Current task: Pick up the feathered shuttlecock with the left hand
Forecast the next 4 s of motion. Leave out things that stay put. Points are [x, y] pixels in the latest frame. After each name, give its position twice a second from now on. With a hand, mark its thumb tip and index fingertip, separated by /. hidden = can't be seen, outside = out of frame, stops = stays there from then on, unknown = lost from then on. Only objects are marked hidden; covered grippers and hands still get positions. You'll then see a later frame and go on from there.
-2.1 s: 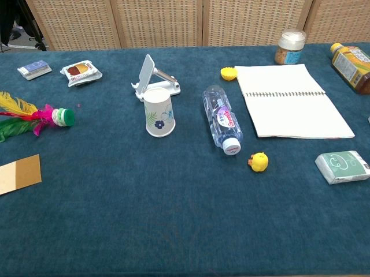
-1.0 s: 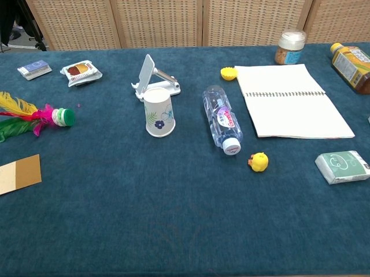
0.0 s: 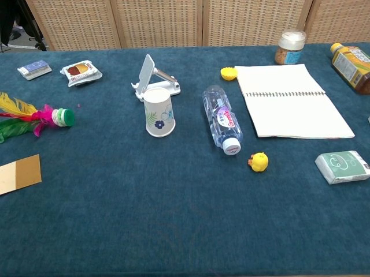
colorful feathered shuttlecock: [28, 117] [26, 117] [24, 111] [24, 98] [25, 82] [28, 80] [29, 82] [28, 86] [28, 85]
left robot hand: outside outside outside outside outside [1, 59]/[12, 52] [1, 55]/[12, 44] outside outside

